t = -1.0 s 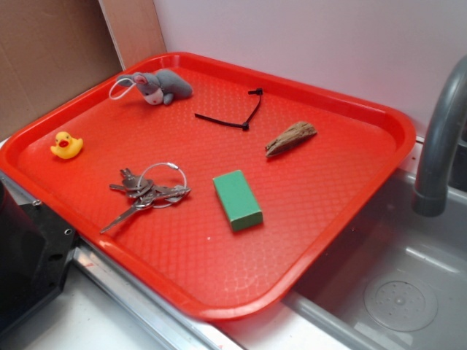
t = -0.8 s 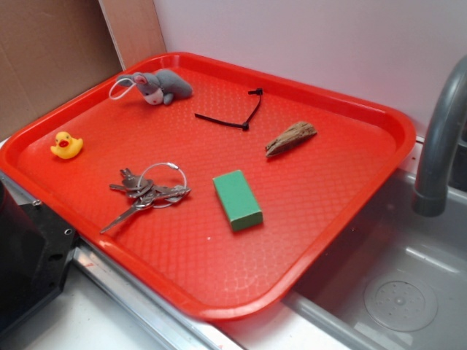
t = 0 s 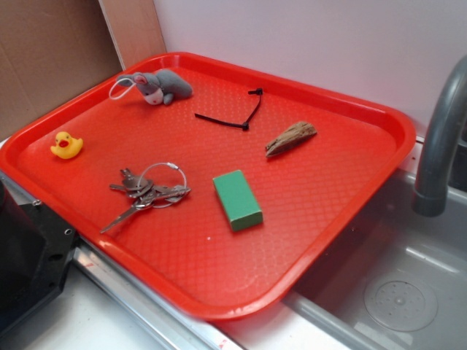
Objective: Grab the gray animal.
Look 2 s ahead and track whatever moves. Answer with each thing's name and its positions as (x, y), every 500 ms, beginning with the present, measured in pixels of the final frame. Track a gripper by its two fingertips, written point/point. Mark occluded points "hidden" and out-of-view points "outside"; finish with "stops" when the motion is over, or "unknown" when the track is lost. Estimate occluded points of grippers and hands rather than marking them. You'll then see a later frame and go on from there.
gray plush donkey: (156, 87) (156, 87) (156, 87) (156, 91) (138, 53)
robot's right gripper: outside (150, 7)/(189, 21) (141, 82)/(175, 100) (146, 98)/(173, 112) (134, 62)/(152, 70)

